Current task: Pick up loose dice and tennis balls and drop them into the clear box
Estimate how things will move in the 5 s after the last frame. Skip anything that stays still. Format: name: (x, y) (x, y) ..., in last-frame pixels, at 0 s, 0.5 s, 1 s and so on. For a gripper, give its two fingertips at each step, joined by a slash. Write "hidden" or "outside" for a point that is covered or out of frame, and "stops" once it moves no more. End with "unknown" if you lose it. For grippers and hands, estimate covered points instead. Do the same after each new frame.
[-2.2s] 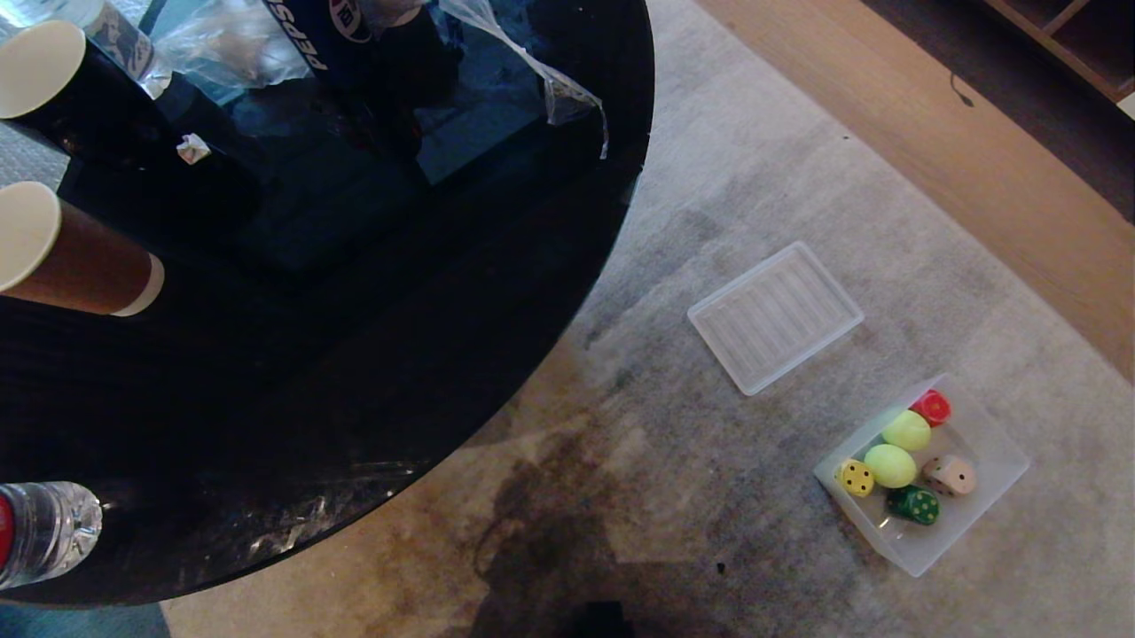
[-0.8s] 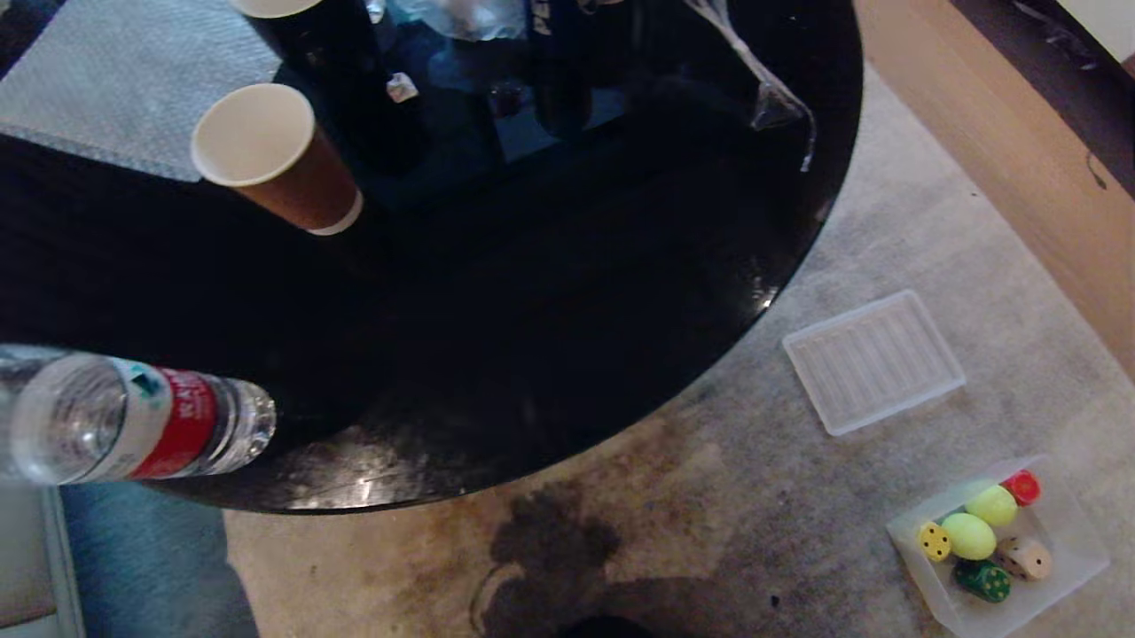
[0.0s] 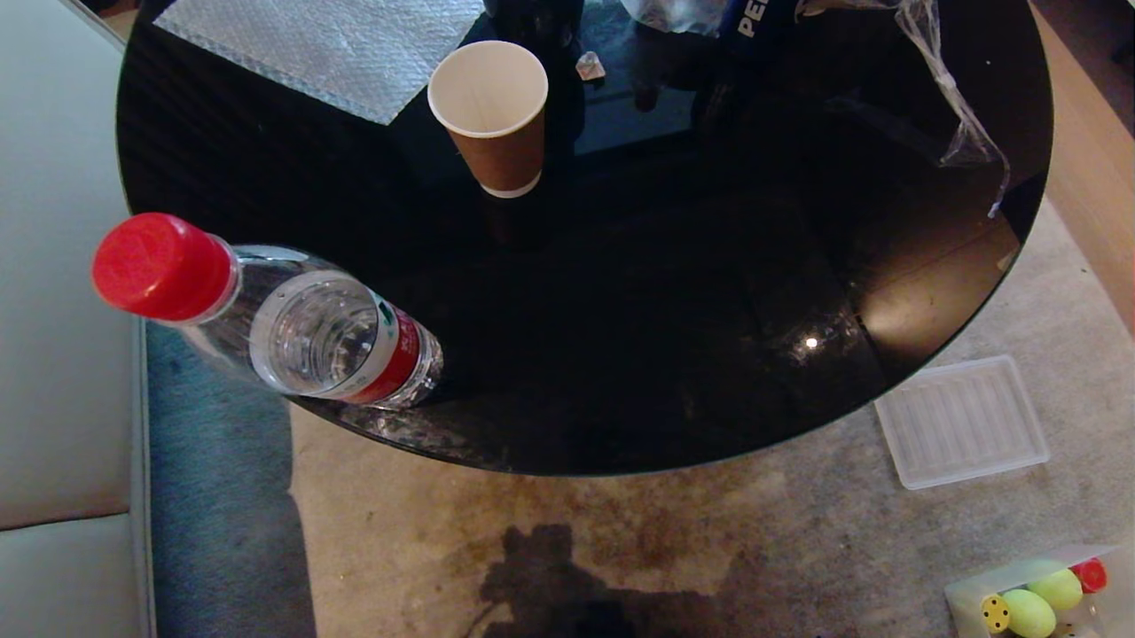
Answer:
clear plastic lid: (959, 422) (947, 421) (934, 421) (922, 420) (917, 418) (917, 418) (917, 418) (917, 418) (921, 414) (930, 404) (939, 395)

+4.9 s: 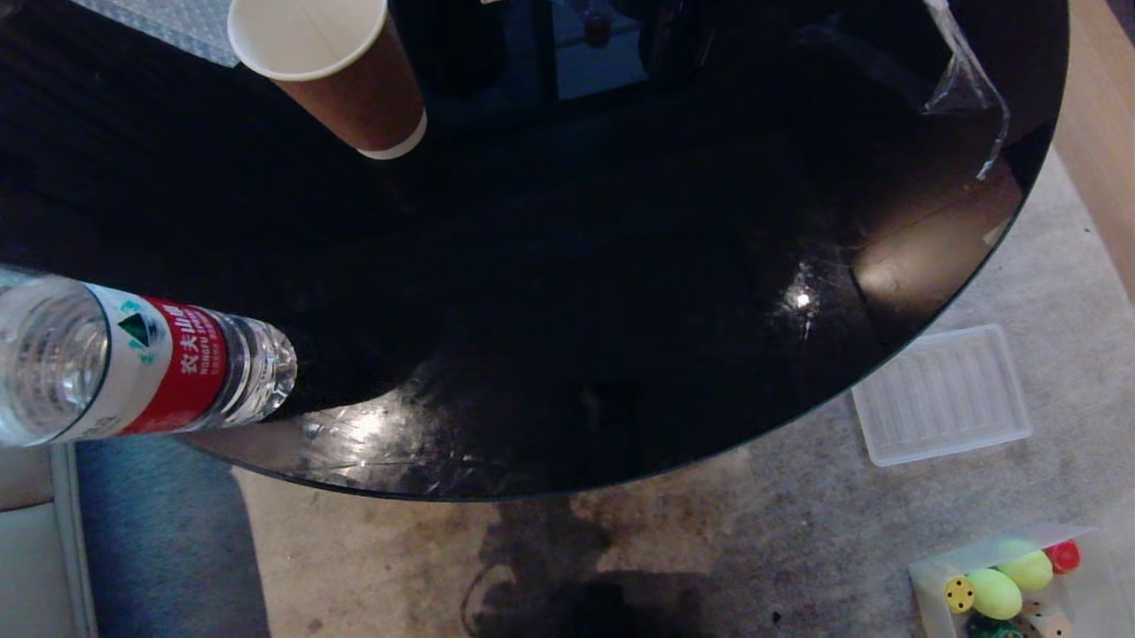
clear plastic lid: (938, 395) (942, 393) (942, 393) (942, 393) (942, 393) (942, 393) (942, 393) (942, 393) (942, 393) (946, 391) (959, 385)
robot's right gripper: outside outside outside (1066, 498)/(1068, 498) (963, 400)/(965, 400) (911, 410)/(937, 412) (861, 420)/(910, 414) (847, 420)/(906, 412) (827, 422)/(887, 413) (837, 419)/(878, 409) (859, 407)/(861, 407)

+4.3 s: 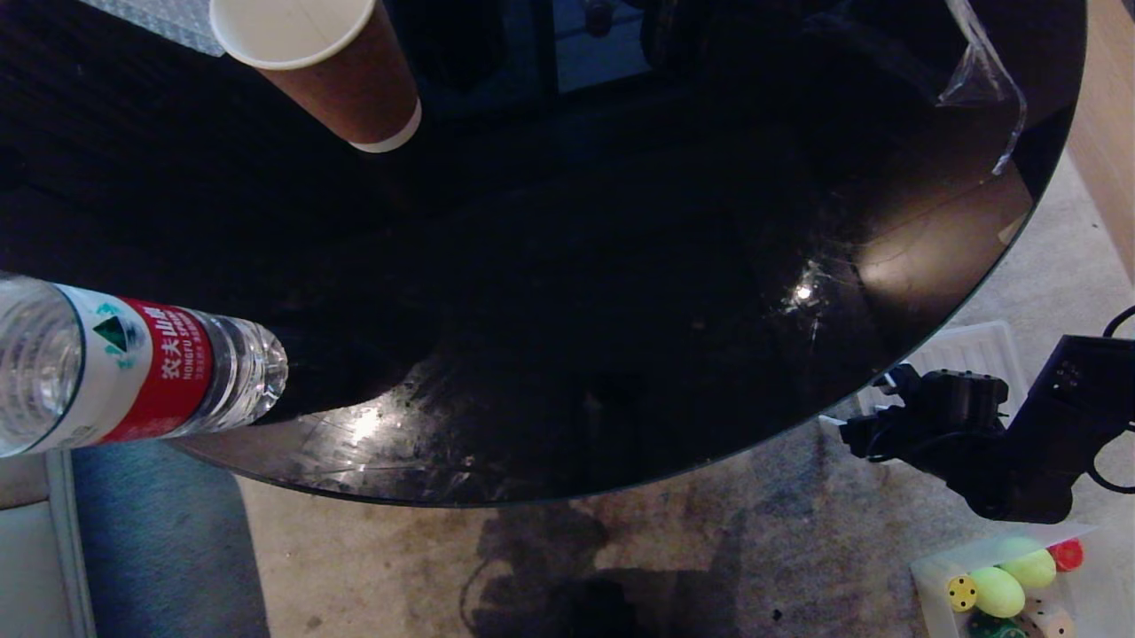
clear plastic lid: (942, 393) (955, 387) (968, 381) (983, 377) (1013, 396) (1043, 415) (1055, 424) (1053, 425) (1051, 427) (1049, 430) (1046, 435)
robot's right gripper: (828, 421)/(884, 410) (857, 406)/(862, 405) (868, 408)/(870, 407) (923, 411)/(925, 410) (986, 469)/(988, 468) (989, 464)/(991, 464) (989, 466)/(991, 465) (987, 466)/(989, 465) (983, 466)/(985, 465) (983, 465)/(986, 464) (982, 476)/(985, 476)

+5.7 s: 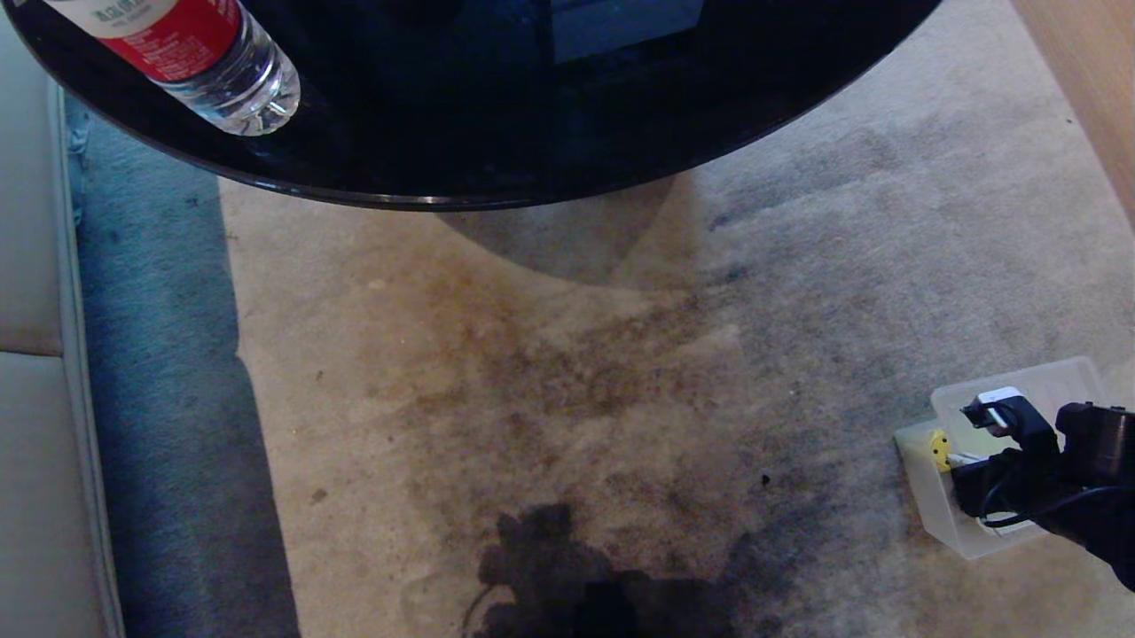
clear plastic lid: (1030, 431) (1025, 439) (1028, 459) (1027, 463) (1029, 450) (1032, 470) stops
robot's right gripper: (960, 459)/(962, 458) (950, 467)/(952, 467) (954, 484)/(956, 484) (956, 496)/(959, 496) (949, 478)/(951, 478) (961, 498)/(963, 497) (957, 497)/(958, 497) (950, 496)/(956, 493) (929, 503)/(976, 488) (927, 484)/(964, 472) (915, 485)/(916, 484)

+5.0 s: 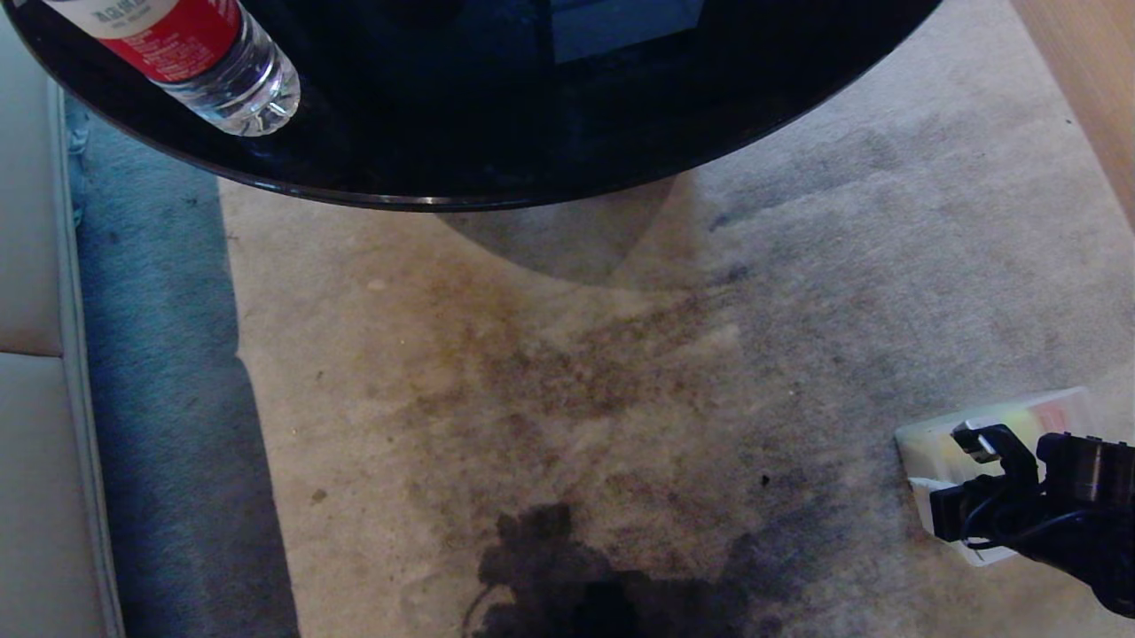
robot's right gripper: (915, 485)/(916, 484) (932, 485)/(934, 484) (933, 488)/(935, 488) (932, 493)/(933, 493) (949, 474)/(950, 474) (1020, 460)/(1022, 460) (1067, 598)/(1069, 597) outside outside outside outside

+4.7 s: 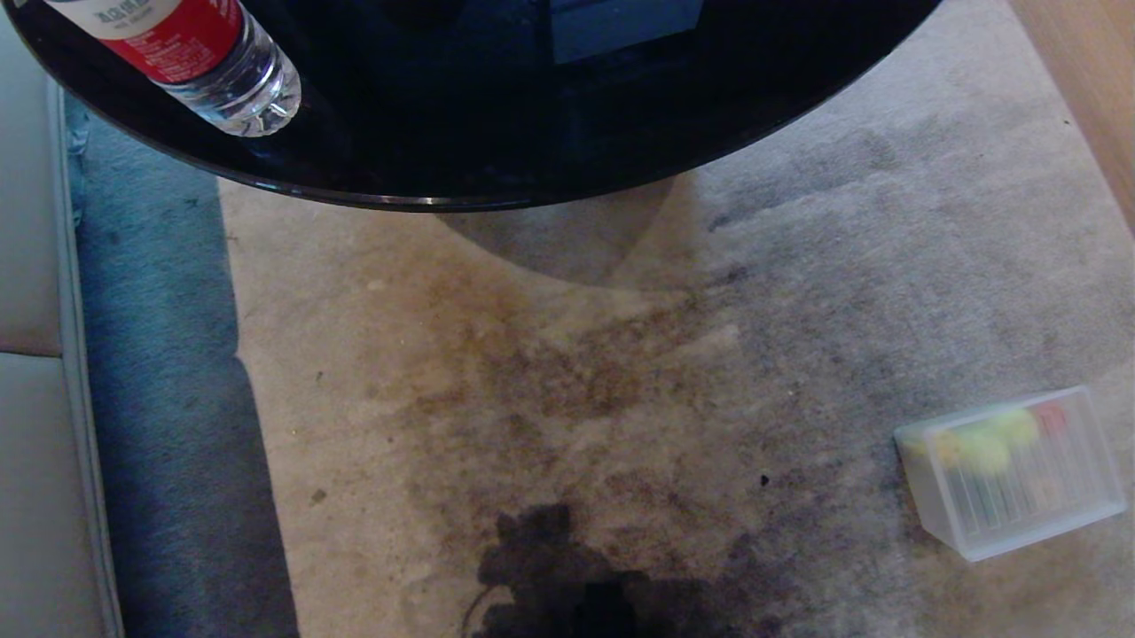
clear plastic lid: (1025, 471) (1025, 471) (1021, 475) (1012, 482) (995, 496) (979, 513) (966, 532) (956, 551) (950, 572) (946, 595) (943, 617)

